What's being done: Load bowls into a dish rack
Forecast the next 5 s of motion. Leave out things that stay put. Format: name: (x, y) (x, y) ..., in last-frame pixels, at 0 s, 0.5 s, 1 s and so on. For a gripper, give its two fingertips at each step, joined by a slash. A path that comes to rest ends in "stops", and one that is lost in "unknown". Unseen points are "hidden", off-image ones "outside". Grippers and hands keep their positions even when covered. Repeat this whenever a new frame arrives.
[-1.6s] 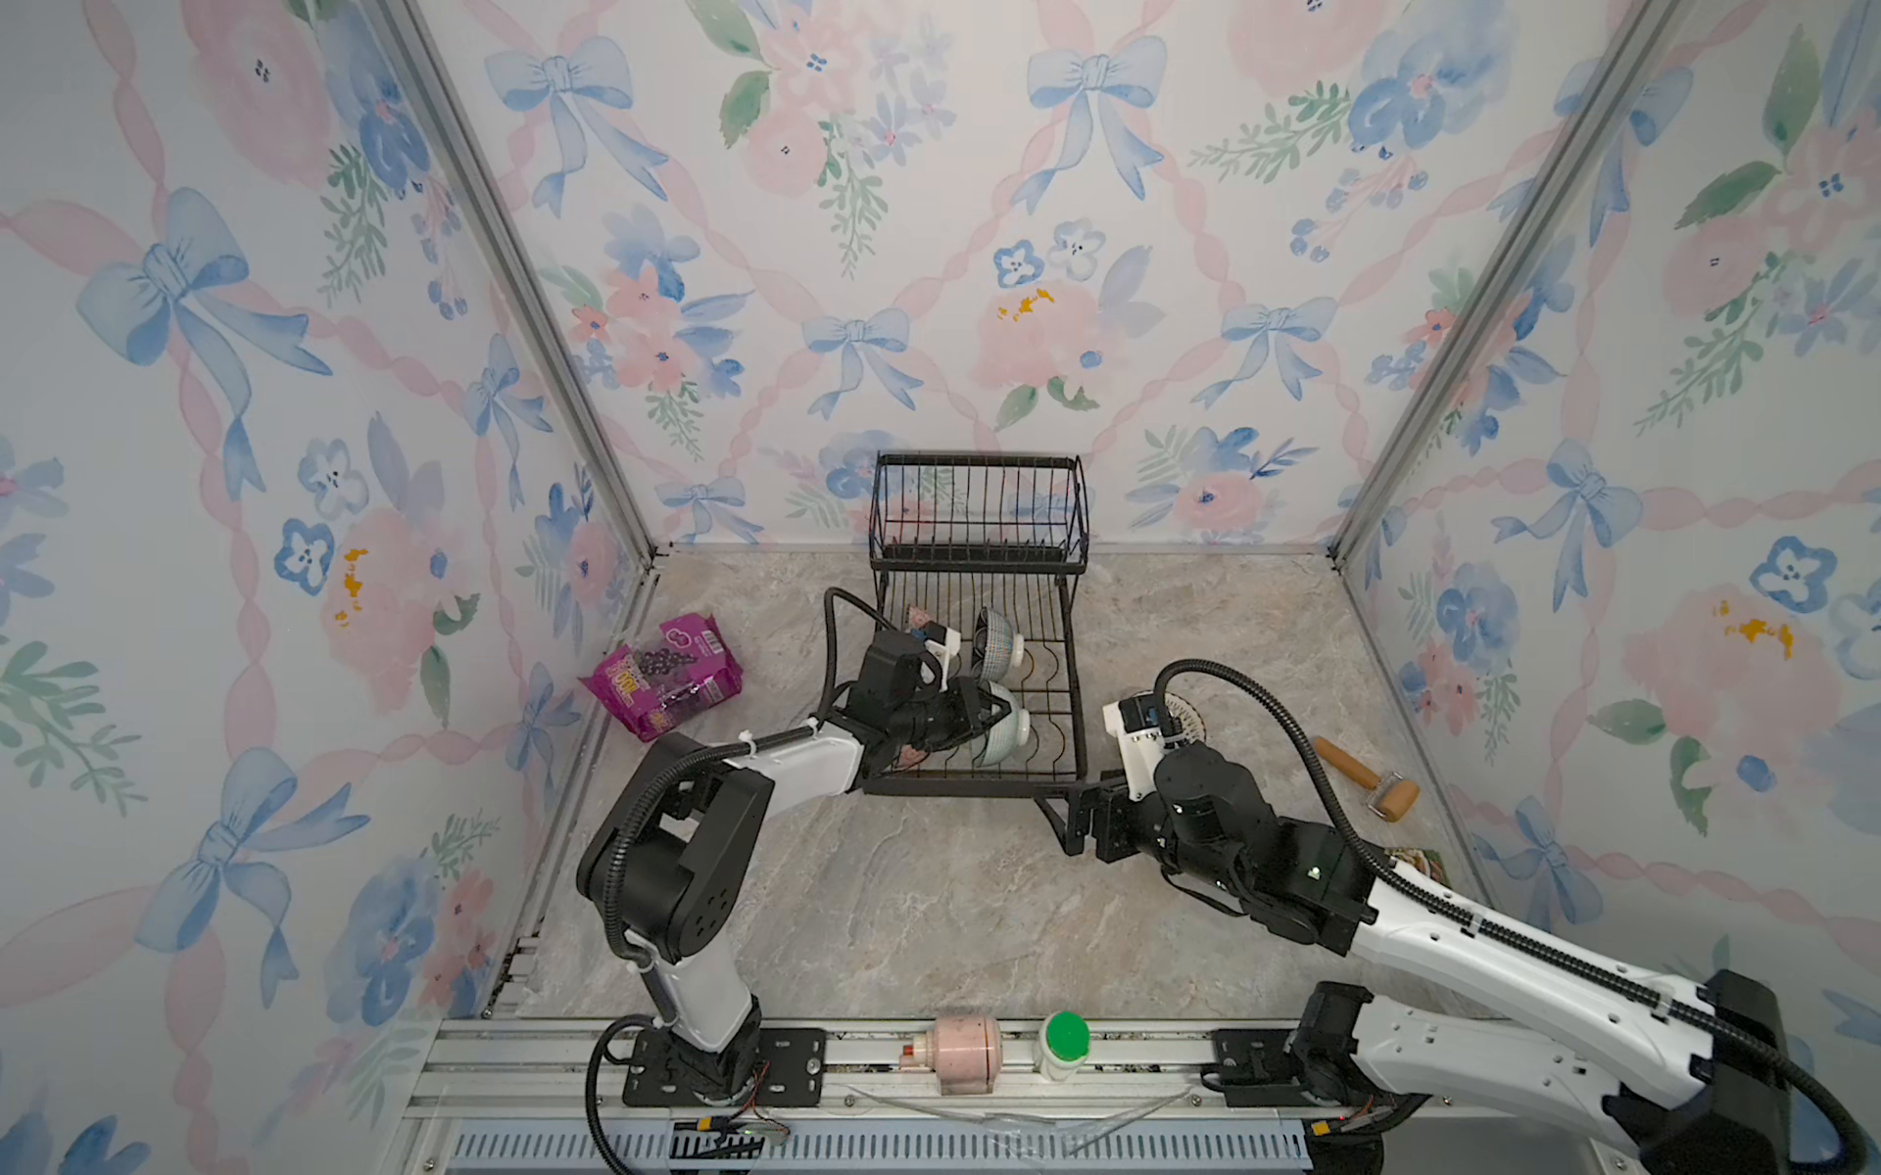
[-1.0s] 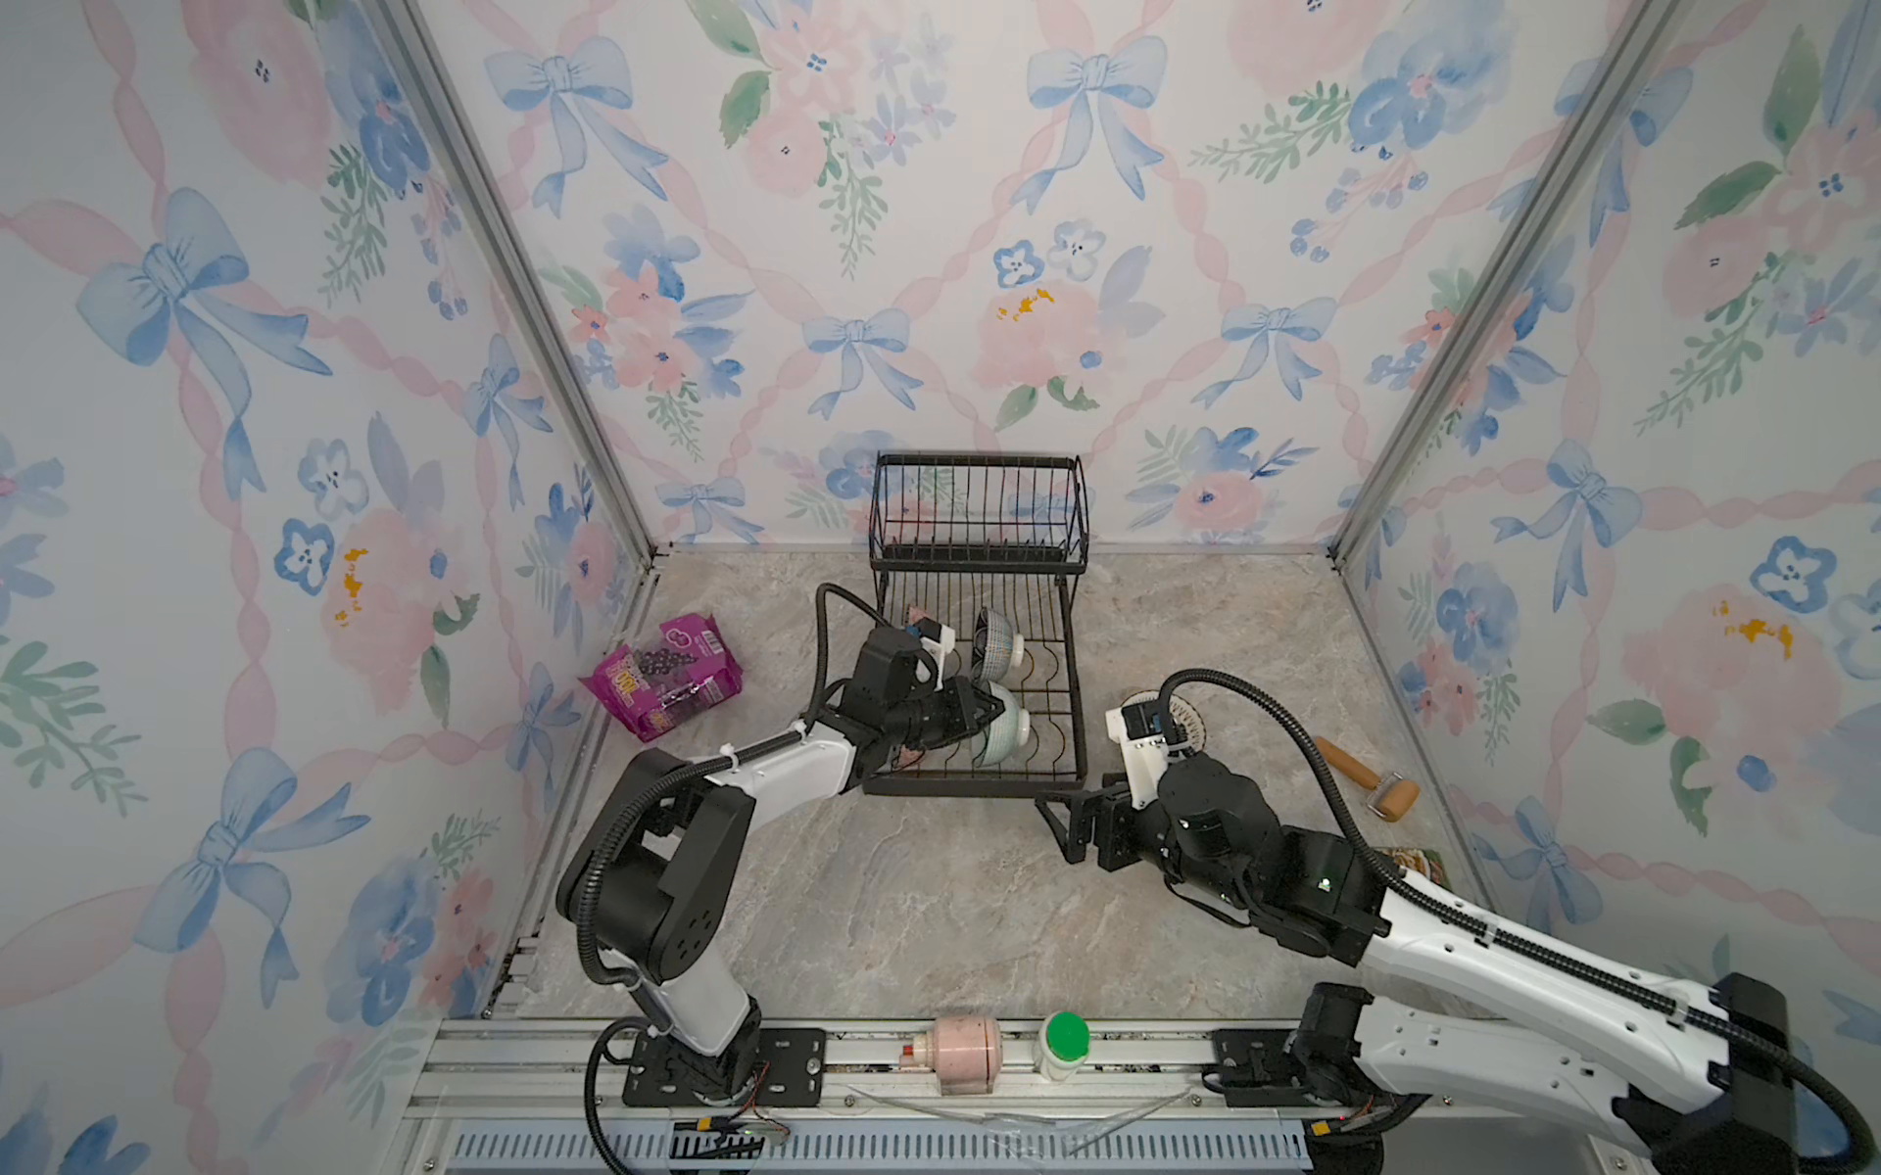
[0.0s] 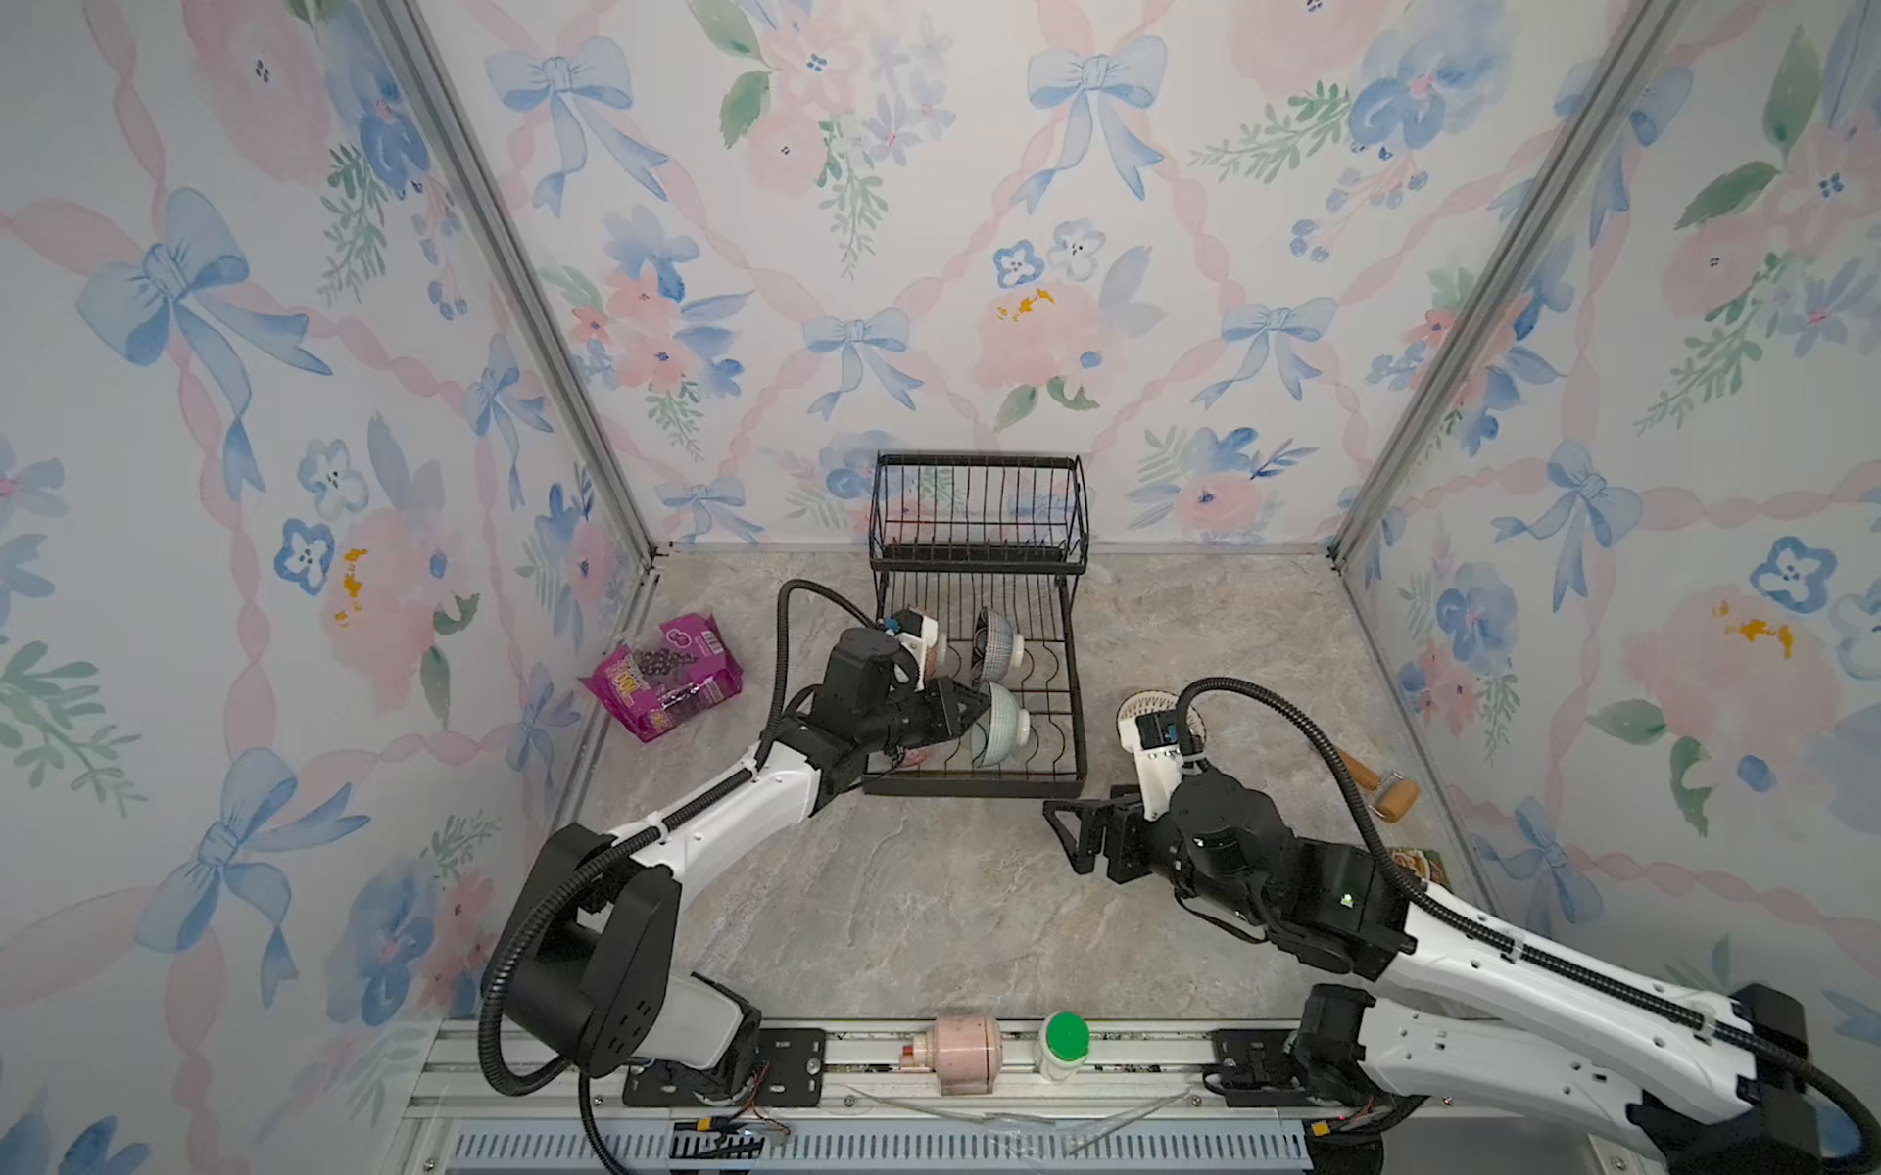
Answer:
robot's left gripper: (977, 706)/(988, 702) (941, 722)/(958, 720) (934, 747)/(957, 747) (947, 713)/(977, 717) (983, 730)/(1035, 745) (986, 746)/(1046, 759) stops
robot's right gripper: (1045, 808)/(1109, 793) (1062, 834)/(1129, 820) (1108, 802)/(1179, 804) (1133, 761)/(1200, 769) (1126, 756)/(1170, 750) (1119, 758)/(1155, 748) (1120, 757)/(1150, 747) (1122, 760)/(1145, 751) (1124, 761)/(1140, 755) (1126, 758)/(1134, 755) (1107, 763)/(1114, 759)

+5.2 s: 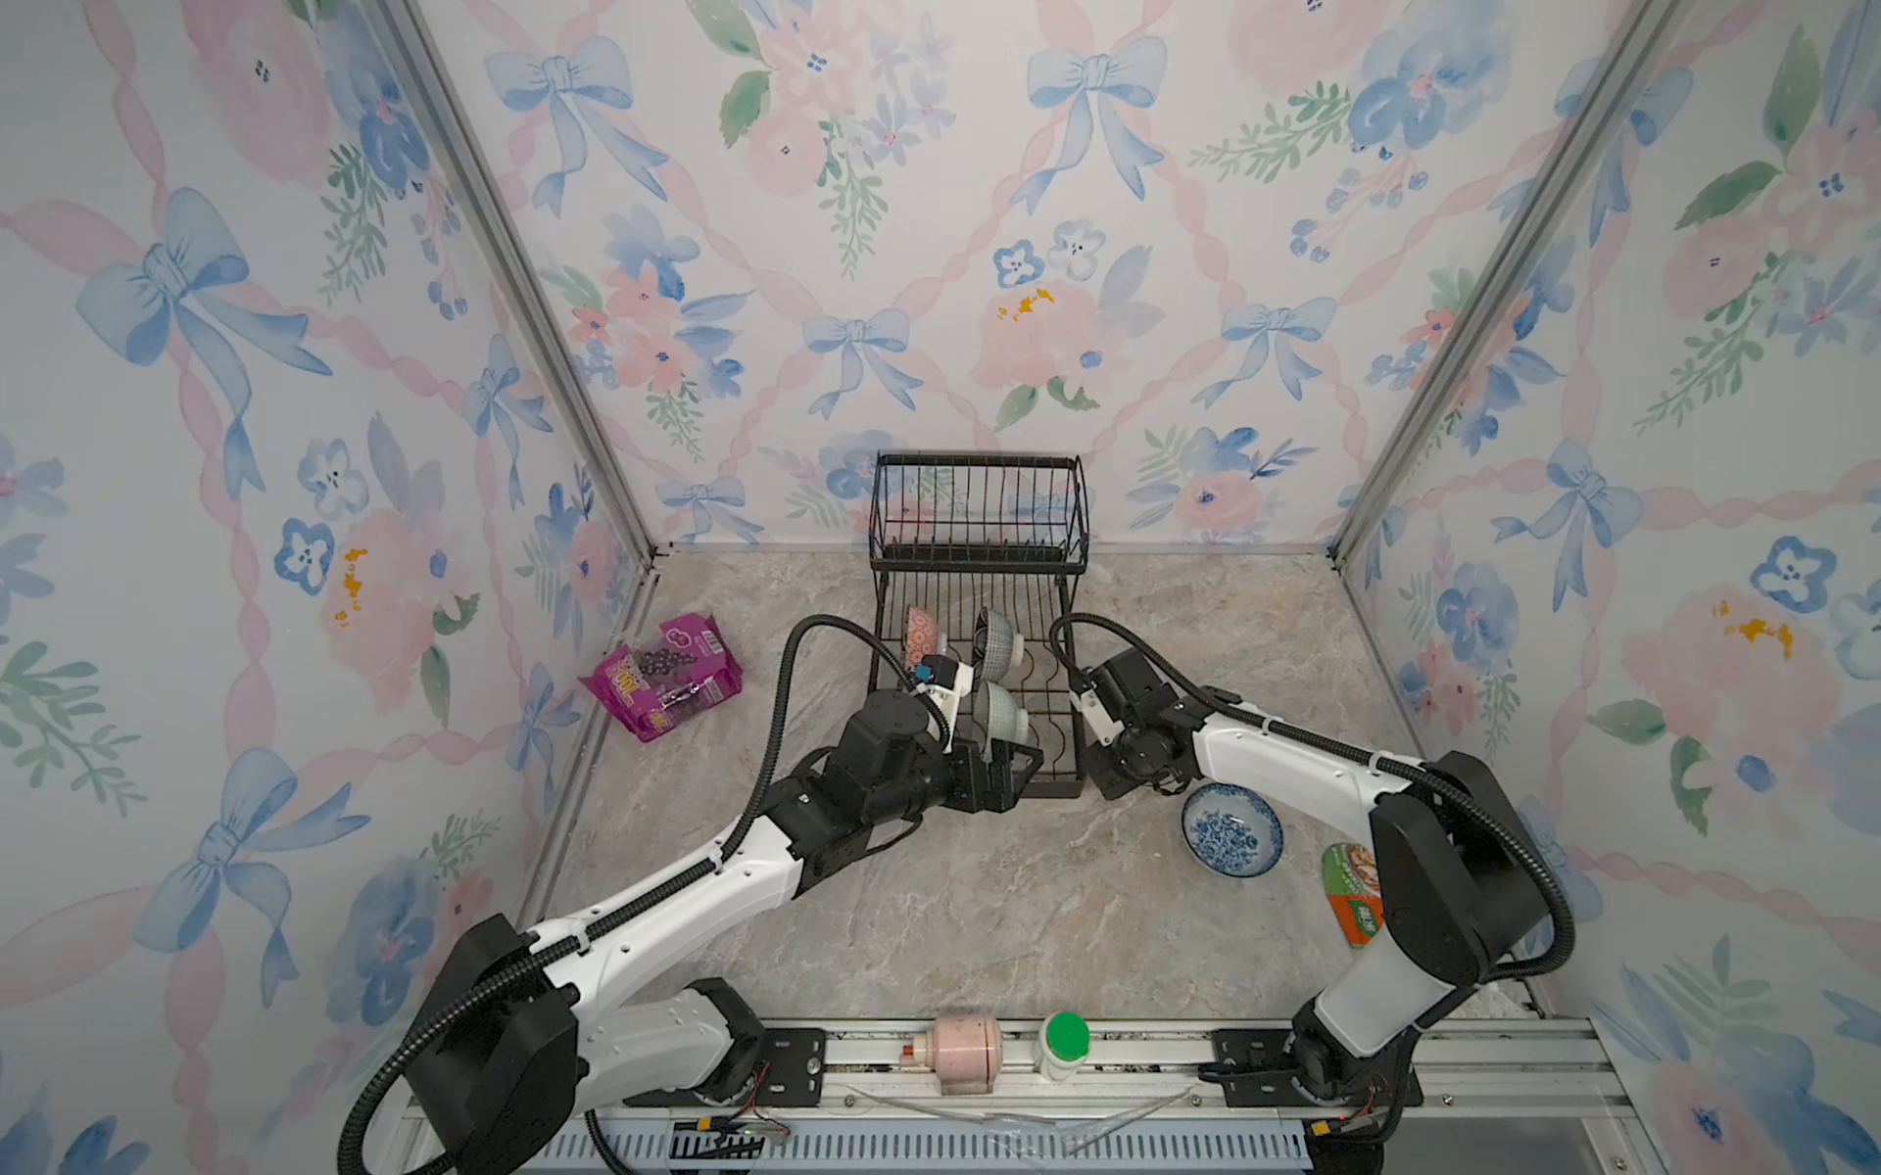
robot's left gripper: (978, 748)/(1040, 758) (979, 750)/(1041, 759) (1000, 764)/(1064, 778) (1002, 761)/(1067, 776) (1013, 754)/(1076, 748) (1090, 719)/(1127, 684) (1142, 735)/(1158, 697) (1145, 732)/(1151, 696) (1152, 726)/(1155, 697) (1153, 720)/(1154, 710) (1154, 723)/(1155, 716)
robot's right gripper: (1101, 771)/(1111, 766) (1104, 752)/(1128, 741) (1173, 745)/(1196, 742) (1173, 756)/(1190, 754) (1172, 740)/(1177, 740) (1208, 738)/(1213, 737) (1197, 731)/(1202, 730) (1183, 738)/(1187, 737) stops

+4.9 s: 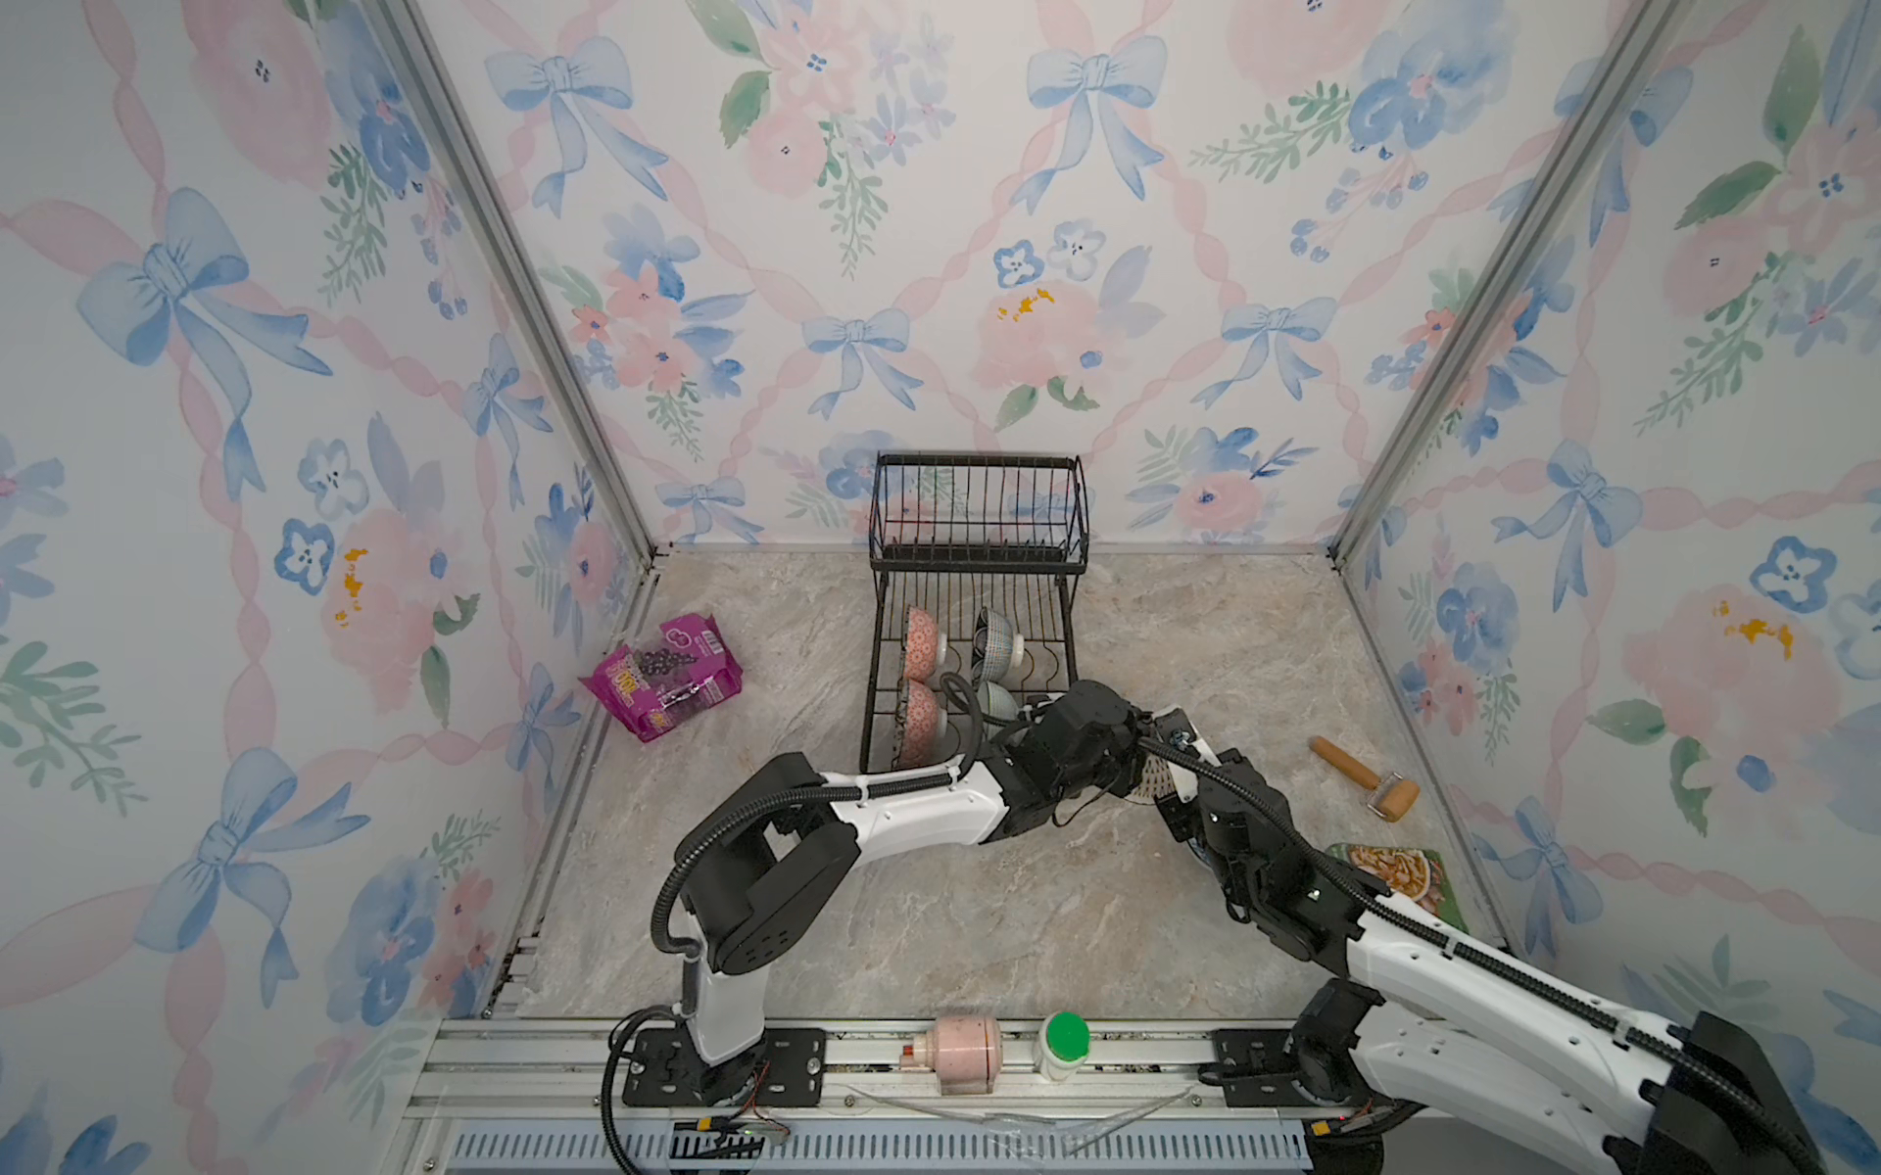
white patterned bowl: (1143, 749) (1140, 728) (1134, 705) (1098, 619) (1032, 526) (992, 492) (978, 484) stops
robot's left gripper: (1154, 723)/(1155, 715) (1154, 692)/(1155, 687) (1141, 687)/(1143, 683) (1098, 629)/(1100, 628) (1040, 544)/(1042, 545) (944, 468)/(944, 469) (938, 481)/(938, 481) (965, 490)/(965, 490) (959, 482)/(960, 483) (953, 482)/(954, 483) (941, 479)/(941, 479)
robot's right gripper: (1176, 746)/(1180, 744) (1144, 752)/(1191, 731) (1134, 789)/(1201, 761) (1123, 783)/(1182, 762) (1109, 728)/(1157, 720) (1069, 706)/(1117, 695) stops

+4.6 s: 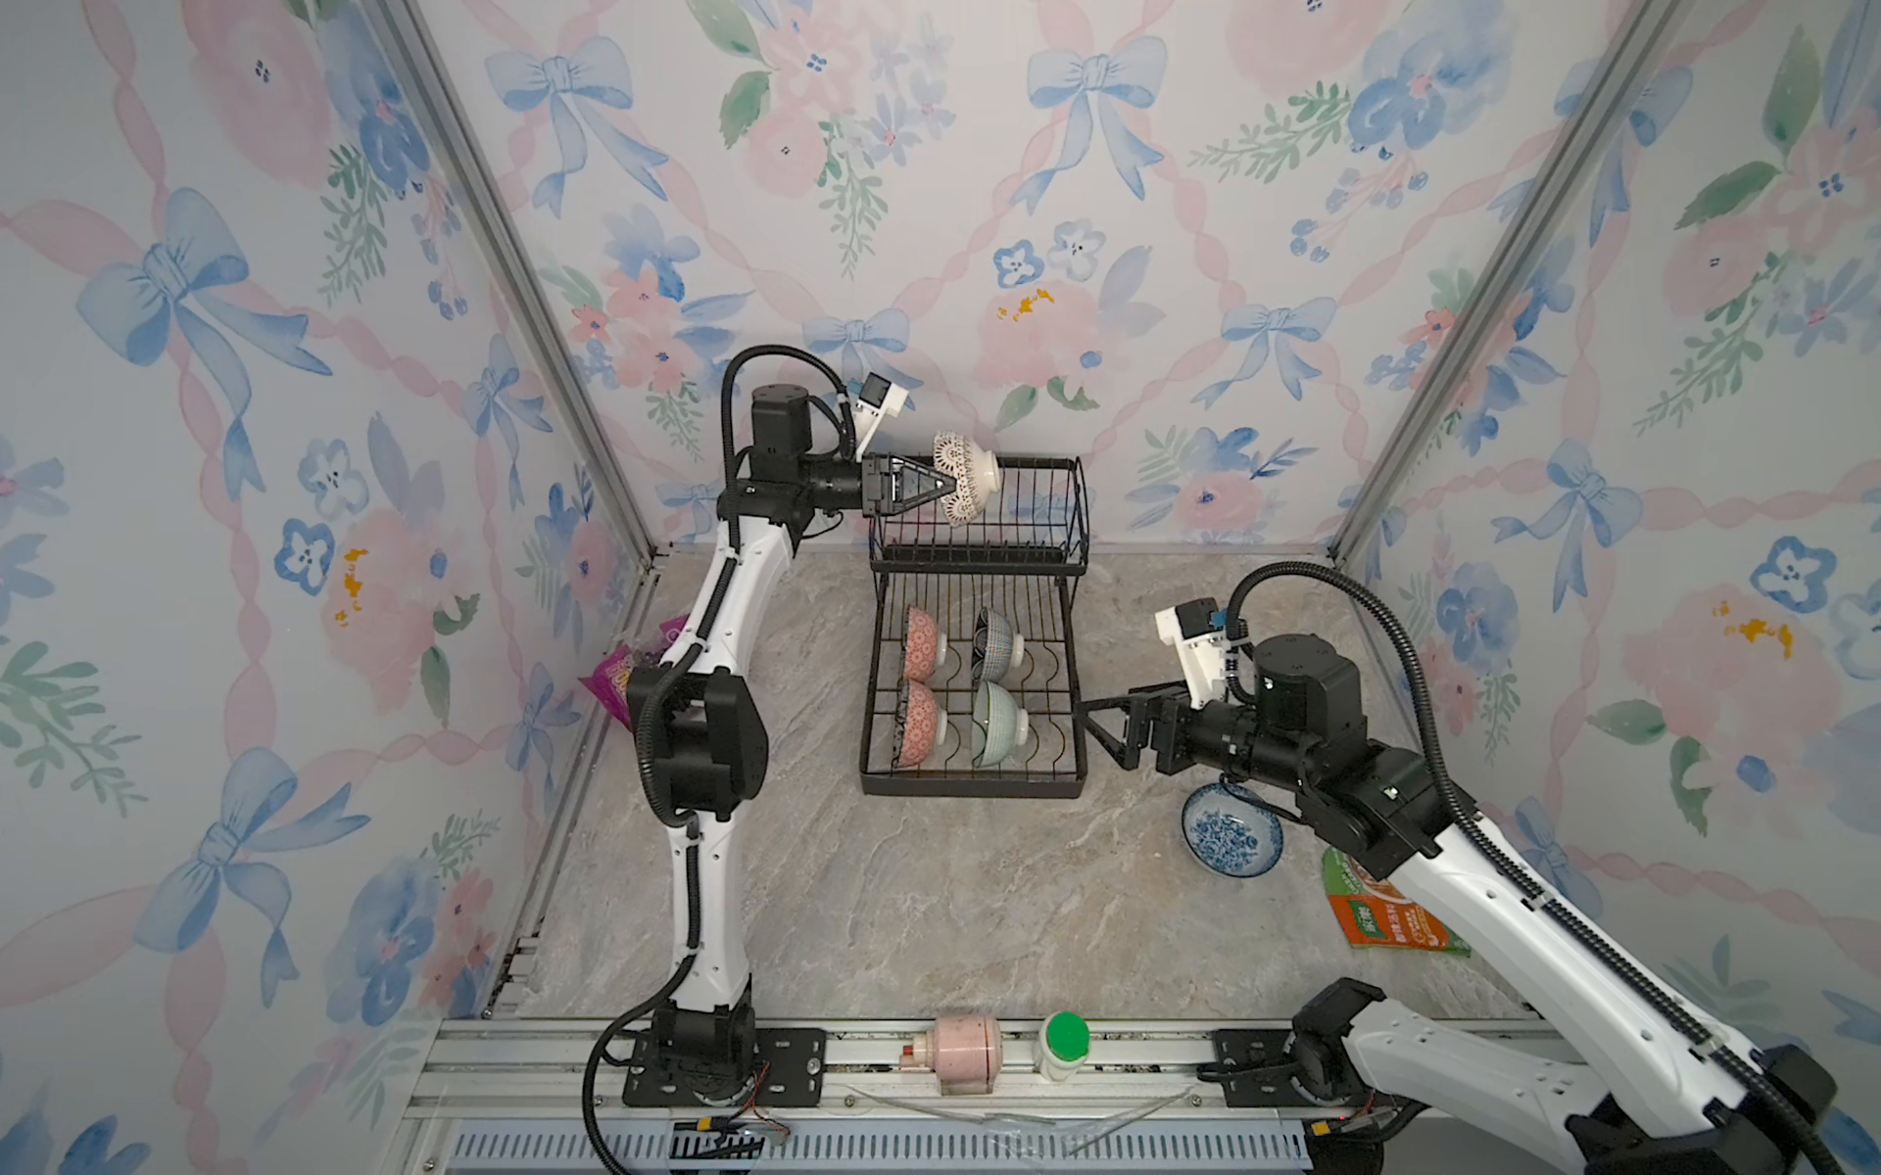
white patterned bowl: (967, 479) (981, 478) (994, 477) (1011, 477) (1041, 483) (1043, 485) (1040, 488) (1038, 491) (1038, 508) stops
robot's left gripper: (953, 483)/(953, 483) (938, 478)/(939, 479) (931, 482)/(932, 483) (1013, 480)/(1014, 481) (1032, 491)/(1032, 491) (1032, 495)/(1033, 496) (1031, 498)/(1031, 499) (1031, 496)/(1032, 496) (1032, 495)/(1034, 496) (1030, 497)/(1035, 499) (1060, 516)/(1077, 527)
robot's right gripper: (1076, 710)/(1126, 696) (1075, 712)/(1125, 697) (1073, 716)/(1125, 701) (1100, 708)/(1153, 695) (1133, 706)/(1186, 702) stops

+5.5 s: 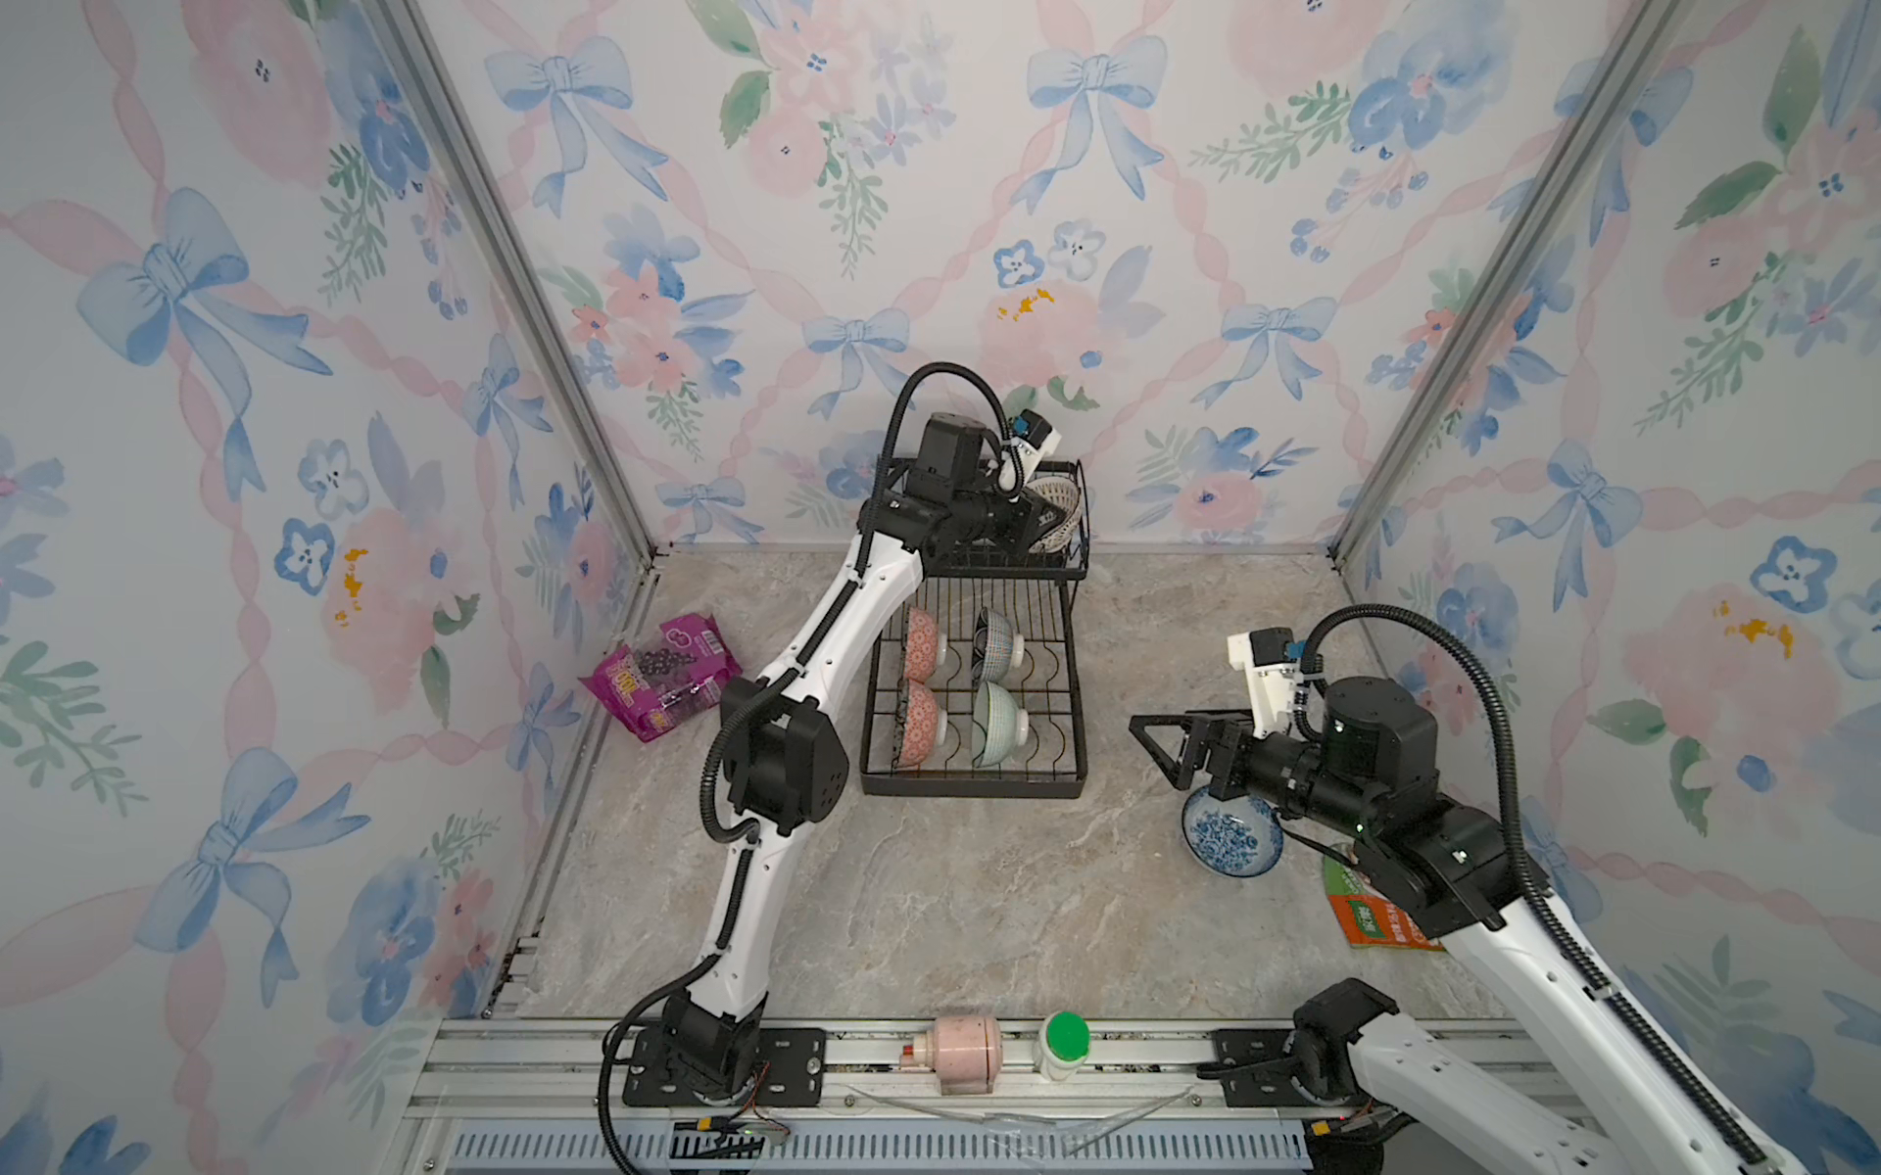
white patterned bowl: (1040, 511) (1043, 511) (1041, 504) (1035, 490) (1050, 474) (1058, 479) (1060, 495) (1059, 502) (1050, 503) (1041, 507) (1031, 508)
robot's left gripper: (1052, 507)/(1067, 516) (1065, 518)/(1079, 529) (1067, 521)/(1070, 524) (1050, 490)/(1053, 491) (1053, 444)/(1055, 443) (1049, 456)/(1049, 453) (1051, 459)/(1051, 456) (1047, 466)/(1048, 463) (1034, 474)/(1035, 471) (1028, 477)/(1031, 472) (1010, 482)/(1016, 473)

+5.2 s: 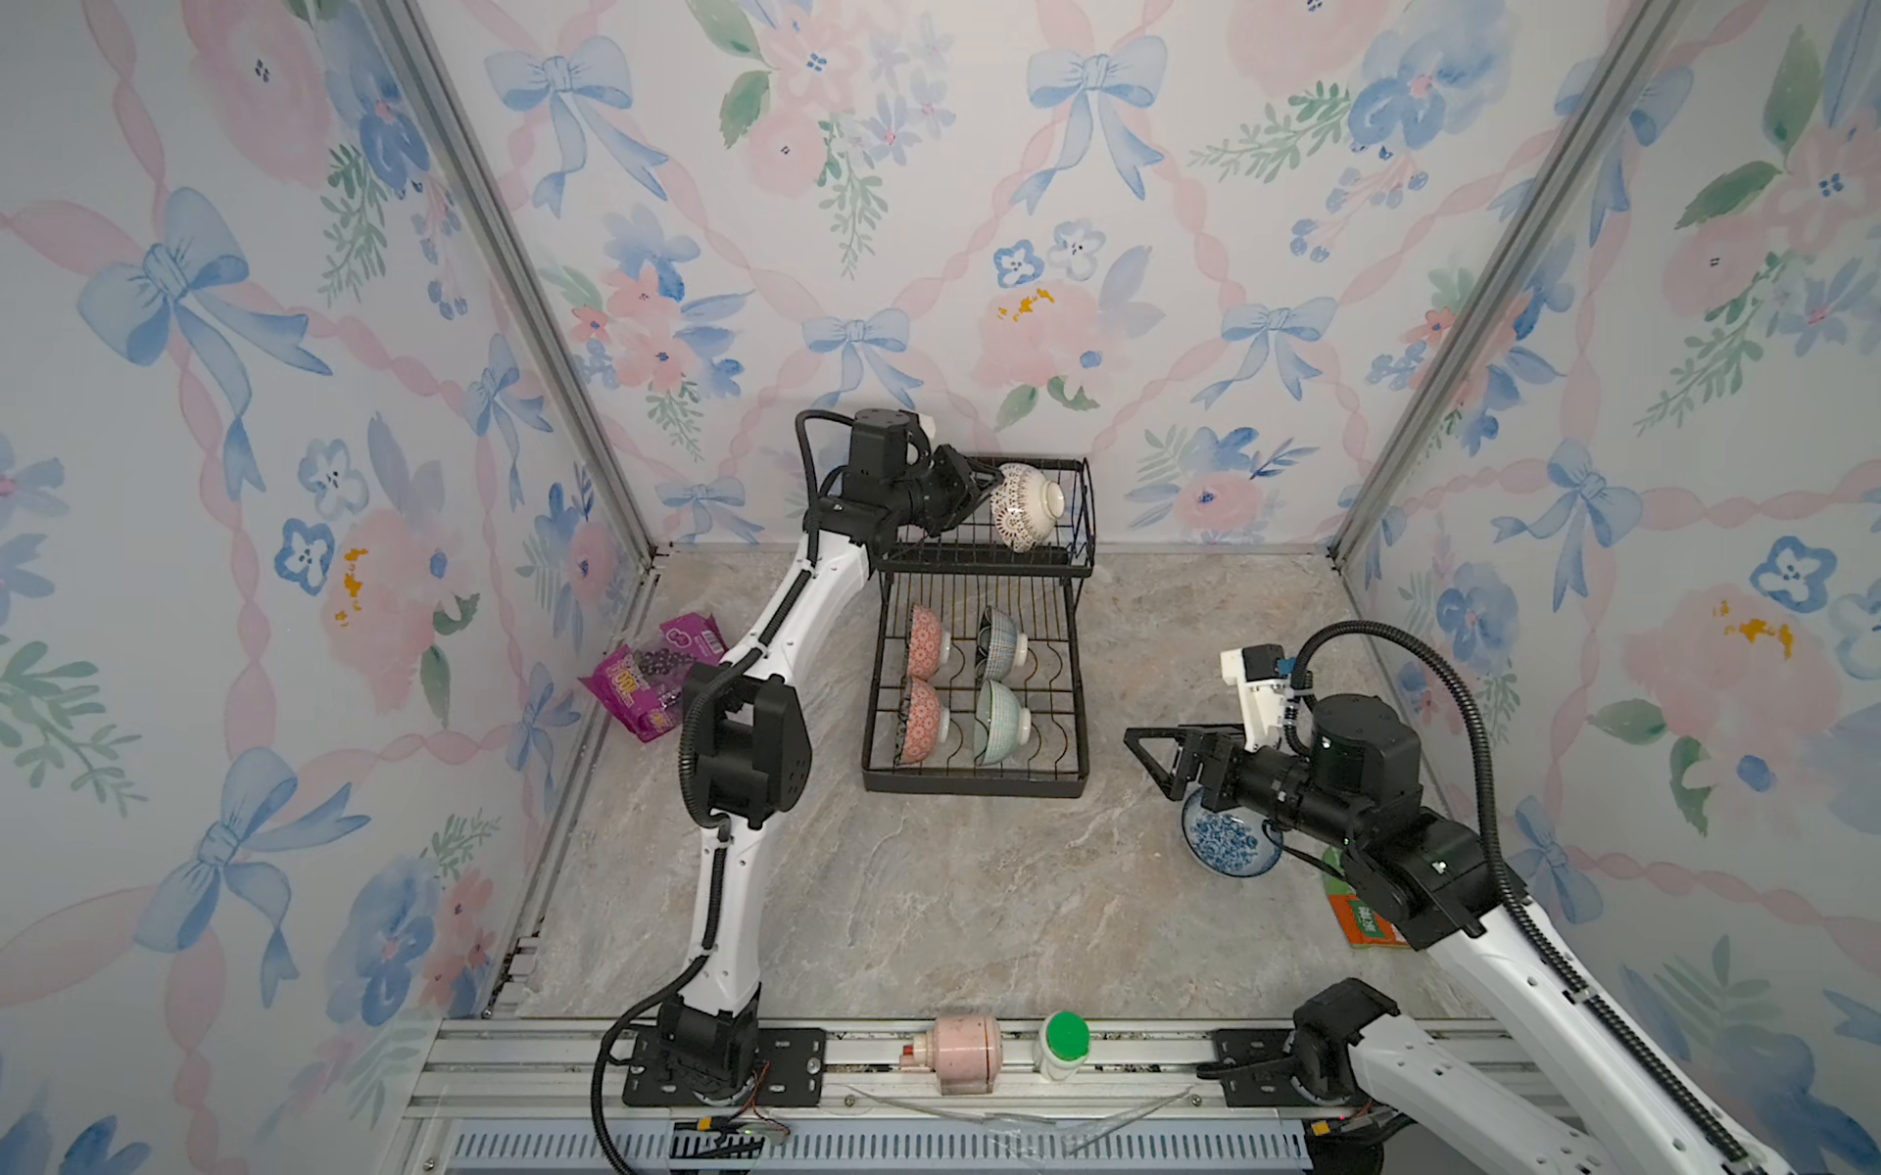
robot's left gripper: (997, 486)/(1004, 475) (984, 490)/(995, 478) (967, 503)/(982, 491) (978, 501)/(994, 490) (985, 505)/(1003, 494) (1000, 514)/(1024, 508) (1005, 491)/(1034, 487) (1004, 485)/(1035, 475) (1006, 499)/(1037, 485) (1018, 501)/(1048, 487) (1032, 499)/(1061, 485)

